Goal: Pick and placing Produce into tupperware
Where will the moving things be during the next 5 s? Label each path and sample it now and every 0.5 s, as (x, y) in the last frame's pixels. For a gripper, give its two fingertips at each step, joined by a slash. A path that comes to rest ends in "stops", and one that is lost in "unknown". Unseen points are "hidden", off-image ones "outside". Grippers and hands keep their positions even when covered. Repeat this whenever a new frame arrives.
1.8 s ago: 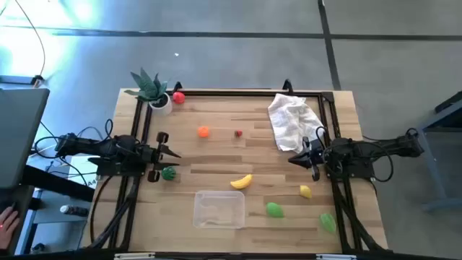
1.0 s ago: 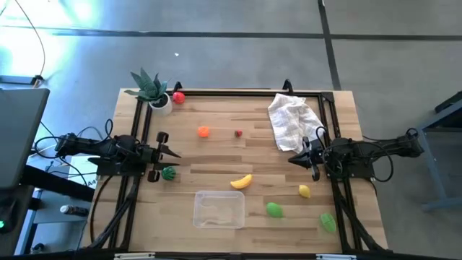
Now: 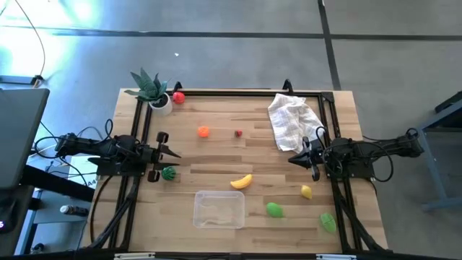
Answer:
robot's left gripper: (182, 160)/(180, 165) (182, 160)/(180, 165) (182, 160)/(180, 165) (182, 160)/(180, 165) (182, 160)/(180, 165) (182, 160)/(180, 165) (183, 151)/(183, 156) (164, 135)/(165, 141) (144, 136)/(144, 144) (180, 160)/(177, 166) (177, 194)/(174, 200)
robot's right gripper: (288, 160)/(288, 160) (288, 160)/(288, 160) (288, 160)/(288, 160) (288, 160)/(288, 160) (290, 145)/(290, 145) (308, 127)/(308, 126) (319, 120)/(319, 120) (319, 120)/(319, 119) (320, 121)/(320, 121) (313, 129)/(313, 128) (310, 144)/(310, 144)

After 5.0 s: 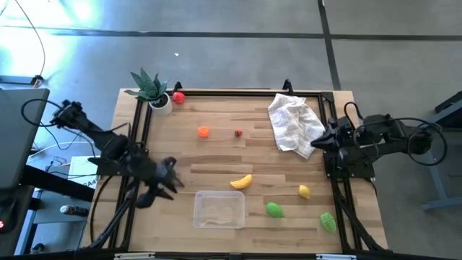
clear plastic container: (219, 209) (219, 209) (224, 209) (228, 209) (232, 208) (236, 208) stops
robot's left gripper: (177, 194)/(174, 200) (177, 214)/(174, 219) (193, 215)/(190, 221) (203, 212)/(201, 218) (208, 204)/(207, 209) (211, 207)/(209, 212) (203, 195)/(201, 200) (214, 150)/(212, 156) (204, 113)/(203, 120) (196, 109)/(195, 115) (193, 141)/(192, 146)

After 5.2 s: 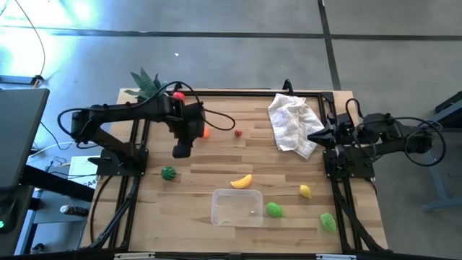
robot's left gripper: (193, 143)/(192, 148) (181, 139)/(180, 146) (175, 155)/(174, 161) (180, 162)/(177, 168) (170, 156)/(169, 162) (168, 158)/(167, 164) (163, 162)/(163, 174) (166, 165)/(166, 178) (168, 164)/(168, 179) stops
robot's right gripper: (307, 137)/(307, 137) (307, 147)/(307, 146) (309, 151)/(308, 150) stops

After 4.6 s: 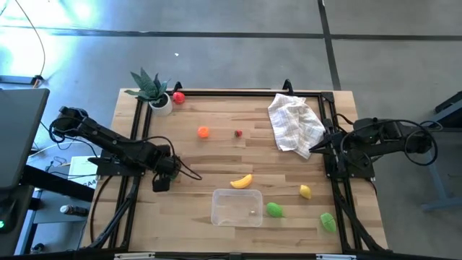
small green toy watermelon: (168, 173) hidden hidden hidden hidden hidden hidden (201, 173) hidden hidden hidden
robot's left gripper: (169, 165)/(168, 181) (170, 165)/(169, 181) (170, 166)/(169, 182) (169, 168)/(168, 181) (170, 168)/(169, 181) (173, 168)/(171, 182) (191, 171)/(186, 185) (213, 161)/(205, 179) (236, 184)/(225, 199) (234, 198)/(223, 210) (232, 200)/(221, 210)

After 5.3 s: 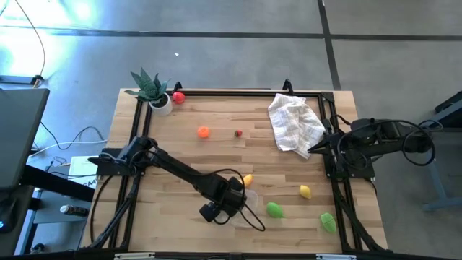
robot's left gripper: (231, 199)/(221, 209) (230, 198)/(220, 209) (230, 197)/(220, 208) (229, 196)/(218, 209) (229, 195)/(218, 209) (222, 196)/(214, 210) (218, 200)/(211, 215) (217, 206)/(213, 223) (216, 204)/(212, 221) (220, 183)/(214, 200) (223, 151)/(219, 167)

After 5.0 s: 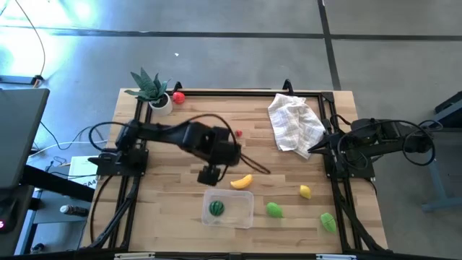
robot's left gripper: (223, 151)/(219, 167) (211, 131)/(207, 143) (205, 125)/(201, 136) (204, 125)/(200, 136) (204, 124)/(200, 136) (205, 126)/(201, 138) stops

